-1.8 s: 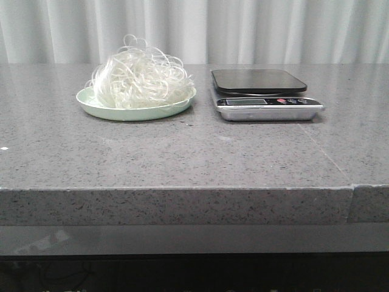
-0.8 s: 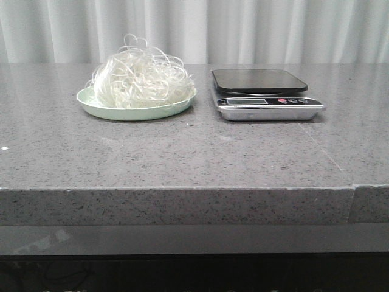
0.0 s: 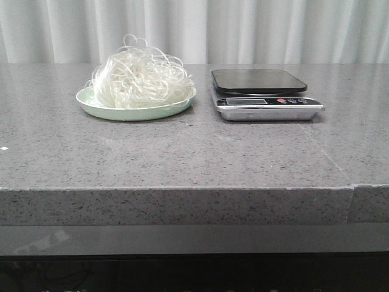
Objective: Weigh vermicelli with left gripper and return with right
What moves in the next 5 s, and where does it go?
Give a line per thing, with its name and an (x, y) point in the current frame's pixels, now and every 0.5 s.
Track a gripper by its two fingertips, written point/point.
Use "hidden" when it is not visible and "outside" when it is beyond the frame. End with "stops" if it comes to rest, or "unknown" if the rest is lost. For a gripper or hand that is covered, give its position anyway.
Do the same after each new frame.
white vermicelli bundle: (142, 79) (142, 79) (142, 79) (142, 79) (142, 79) (142, 79) (142, 79) (140, 79) (151, 66) (206, 19) (249, 21)
left gripper: outside outside outside outside outside (61, 44)/(100, 49) (78, 66)/(113, 68) (93, 74)/(117, 75) (97, 67)/(112, 69) outside outside

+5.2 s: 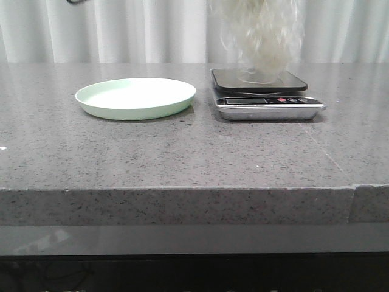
white vermicelli bundle: (263, 32) (252, 52) (236, 57) stops
right gripper: outside outside outside outside outside outside outside outside (267, 7)/(305, 10) (261, 22)/(292, 24) (253, 46)/(270, 46)

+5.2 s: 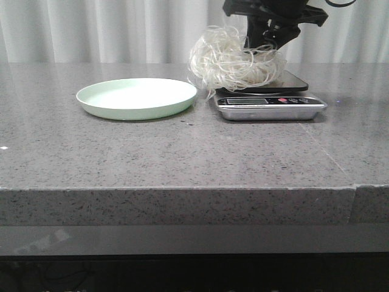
white vermicelli bundle: (235, 60) (230, 43) (120, 17) (132, 74) (141, 75) stops
right gripper: (250, 55)/(263, 54) (232, 9)/(247, 7) outside (128, 43)/(145, 37) outside outside outside outside outside outside outside

